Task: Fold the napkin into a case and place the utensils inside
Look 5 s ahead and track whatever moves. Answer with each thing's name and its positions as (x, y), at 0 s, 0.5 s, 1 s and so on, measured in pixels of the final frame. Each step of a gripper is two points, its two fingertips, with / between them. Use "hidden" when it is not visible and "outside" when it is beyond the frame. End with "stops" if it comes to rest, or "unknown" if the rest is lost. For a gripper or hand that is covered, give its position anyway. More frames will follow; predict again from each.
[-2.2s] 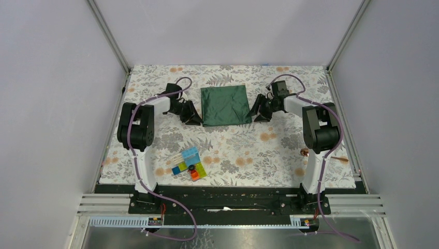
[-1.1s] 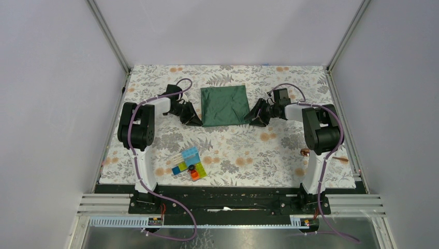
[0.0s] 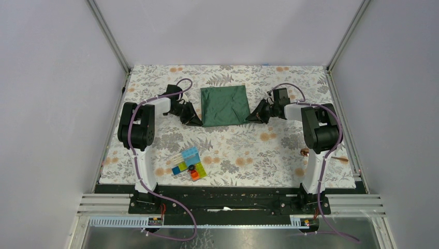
robot's left gripper: (202, 125)/(203, 124) (200, 125)/(204, 122) (201, 125)/(206, 122) (203, 127)/(204, 126) (203, 127)/(204, 126) (203, 127)/(204, 126) (203, 127)/(204, 126) (203, 127)/(204, 126) (202, 127)/(203, 125) (200, 123)/(201, 121) (207, 111)/(208, 110)
robot's right gripper: (246, 119)/(247, 120) (247, 118)/(248, 119) (248, 118)/(248, 118) (245, 114)/(245, 114) (217, 103)/(217, 103) (209, 96)/(209, 96) (205, 92)/(205, 92) (203, 89)/(203, 89) stops

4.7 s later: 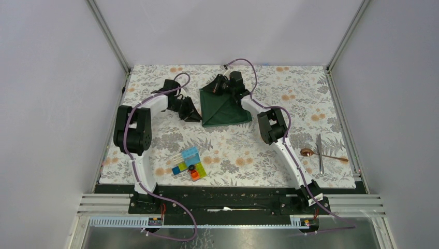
robot's left gripper: (200, 120)/(202, 119) (208, 117)/(209, 116) (205, 118)/(206, 118) (206, 118)/(206, 118) (206, 119)/(206, 118) (206, 119)/(206, 118) (206, 119)/(207, 119) (207, 119)/(207, 119) (206, 118)/(209, 116) (211, 81)/(211, 81) (209, 93)/(209, 93)
robot's right gripper: (203, 89)/(203, 89) (203, 89)/(203, 89) (201, 87)/(204, 89) (206, 72)/(214, 75) (208, 97)/(213, 102) (212, 96)/(217, 101) (226, 83)/(231, 89) (236, 77)/(241, 84) (248, 70)/(256, 78) (233, 101)/(238, 109) (229, 109)/(233, 113)

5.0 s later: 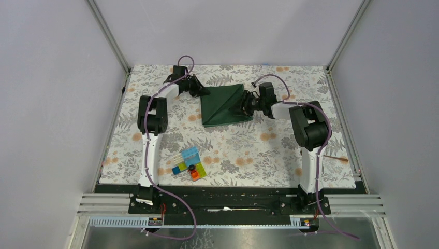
dark green cloth napkin: (226, 105) (227, 105) (233, 105) stops
robot's left gripper: (209, 93)/(209, 93) (206, 86)/(211, 79) (190, 104)/(198, 98) (178, 106)/(186, 99) (178, 110)/(185, 103) stops
robot's right gripper: (229, 109)/(233, 113) (235, 113)/(240, 116) (246, 110)/(257, 113) (208, 124)/(217, 117) (221, 127)/(226, 124) (224, 126)/(229, 123) (222, 129)/(228, 124) (221, 124)/(222, 123) (222, 129)/(224, 125) stops

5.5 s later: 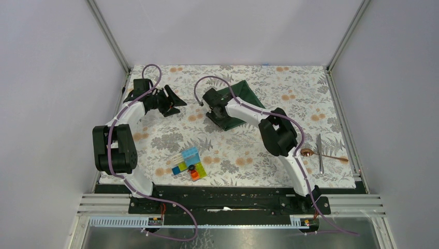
dark green cloth napkin: (235, 105) (235, 105) (235, 105) (234, 106) (233, 106) (233, 105) (232, 105) (212, 103) (182, 101) (198, 110) (211, 116)
robot's left gripper: (180, 110)/(186, 104) (180, 110)/(186, 103) (180, 110)/(186, 103) (183, 113)/(188, 105) (207, 118)/(214, 105) (210, 109)/(213, 99) (210, 105)/(212, 100) (198, 98)/(198, 98) (176, 66)/(176, 66) (217, 100)/(217, 100) (233, 98)/(238, 96)
robot's right gripper: (222, 128)/(226, 123) (221, 129)/(227, 122) (224, 125)/(224, 124) (224, 125)/(224, 125) (224, 122)/(224, 122) (223, 121)/(223, 121) (223, 120)/(223, 120) (211, 121)/(211, 121) (177, 99)/(177, 99) (214, 123)/(214, 123) (228, 128)/(228, 128)

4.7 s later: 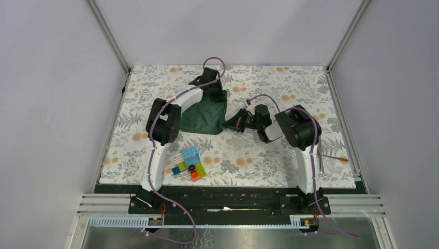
dark green cloth napkin: (204, 113) (215, 117) (216, 118) (217, 118) (216, 118) (216, 117) (217, 118) (217, 118) (217, 118) (218, 119) (224, 118)
robot's left gripper: (225, 99)/(225, 99) (232, 95)/(243, 92) (219, 114)/(232, 113) (226, 133)/(232, 134) (229, 135)/(235, 135) (232, 137)/(236, 137) (237, 136)/(237, 136) (235, 135)/(245, 137) (209, 110)/(220, 108) (197, 108)/(208, 104) (192, 108)/(202, 103)
robot's right gripper: (222, 125)/(222, 125) (232, 131)/(234, 132) (241, 120)/(247, 124) (246, 106)/(247, 107) (243, 100)/(243, 100) (244, 110)/(246, 111) (243, 113)/(244, 114) (240, 113)/(246, 117) (237, 126)/(242, 128) (241, 135)/(242, 135) (251, 133)/(251, 133)

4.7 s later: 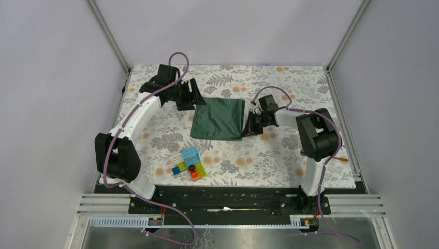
dark green cloth napkin: (218, 119) (228, 118) (233, 115) (233, 115) (234, 115) stops
robot's left gripper: (195, 108)/(206, 103) (193, 110)/(203, 105) (188, 117)/(198, 111) (167, 119)/(177, 110) (164, 120)/(175, 112) (165, 119)/(175, 111) (166, 120)/(175, 112) (172, 122)/(181, 113) (198, 124)/(204, 112) (204, 114)/(209, 103) (206, 109)/(209, 103)
robot's right gripper: (242, 136)/(242, 136) (257, 126)/(257, 126) (252, 116)/(266, 112) (214, 134)/(224, 129) (219, 141)/(226, 137) (219, 142)/(228, 136) (222, 141)/(227, 138) (225, 137)/(226, 137) (226, 133)/(227, 133) (226, 128)/(227, 128) (227, 127)/(228, 127)

